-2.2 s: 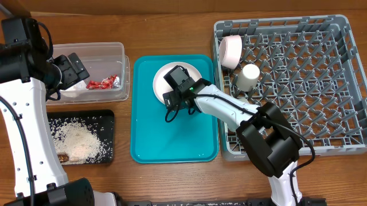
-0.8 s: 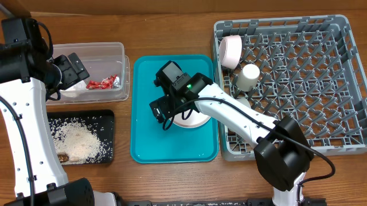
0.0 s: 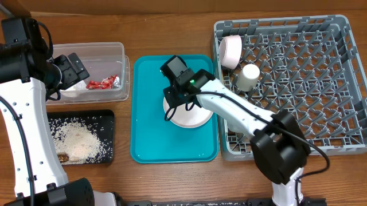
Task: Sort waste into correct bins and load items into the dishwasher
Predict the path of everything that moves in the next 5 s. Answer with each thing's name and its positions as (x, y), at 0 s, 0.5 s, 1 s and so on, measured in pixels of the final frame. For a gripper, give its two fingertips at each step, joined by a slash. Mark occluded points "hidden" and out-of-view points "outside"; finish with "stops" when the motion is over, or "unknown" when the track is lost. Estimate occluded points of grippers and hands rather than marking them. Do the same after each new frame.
pale pink plate: (188, 105) (188, 105) (184, 107) (182, 108) (182, 108) (182, 108) (180, 110) (176, 113) (171, 117) (169, 119) (168, 119)
robot's right gripper: (175, 98)/(175, 98) (166, 112)/(167, 112) (145, 136)/(148, 135) (147, 125)/(153, 123) (184, 79)/(198, 78) (194, 80)/(209, 78) (189, 99)/(204, 95) (177, 110)/(191, 105) (144, 134)/(157, 124) (140, 142)/(153, 130) (172, 104)/(187, 96)

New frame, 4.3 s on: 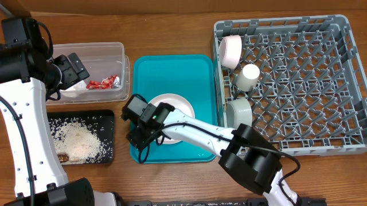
pale pink plate: (169, 119) (168, 119) (168, 119) (168, 119) (175, 110) (212, 58) (279, 35) (316, 38) (314, 42) (304, 52) (292, 63)
robot's right gripper: (134, 145)/(147, 133) (155, 111)/(171, 101) (182, 112)/(196, 106) (188, 115)/(195, 112) (191, 109)/(191, 109) (230, 58)/(230, 58) (316, 40)/(317, 40) (339, 46)/(340, 46) (338, 46)/(339, 46) (327, 57)/(327, 57) (314, 63)/(315, 63)

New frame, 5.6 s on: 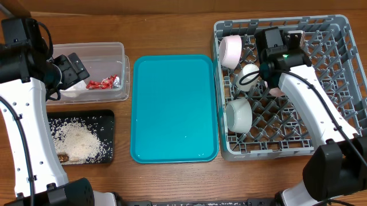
robot's right gripper: (297, 68)/(301, 68) (280, 59)/(307, 59) (239, 50)/(269, 42) (215, 61)/(242, 48) (215, 61)/(241, 48) (213, 66)/(239, 54) (219, 53)/(249, 39) (302, 75)/(361, 56) (364, 193)/outside (295, 136)/(343, 124) (273, 114)/(309, 106)

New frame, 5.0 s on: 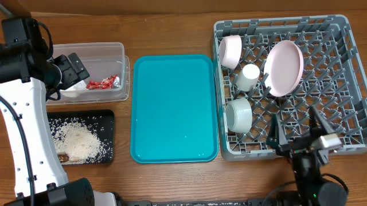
robot's left gripper: (52, 92)/(83, 74) (52, 92)/(83, 74) (52, 92)/(83, 74) (52, 92)/(83, 74) (52, 92)/(83, 74) (52, 92)/(83, 74) (53, 92)/(84, 74) (77, 84)/(112, 72) (82, 86)/(119, 76) (94, 105)/(126, 94) (114, 111)/(139, 103)
robot's right gripper: (273, 114)/(309, 106) (262, 116)/(292, 112) stops

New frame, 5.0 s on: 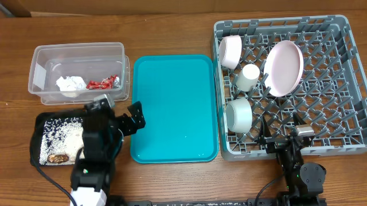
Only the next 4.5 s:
robot's left gripper: (114, 111)/(139, 103) (116, 117)/(140, 113) (112, 122)/(137, 119) (105, 120)/(136, 122) (95, 121)/(128, 121) stops

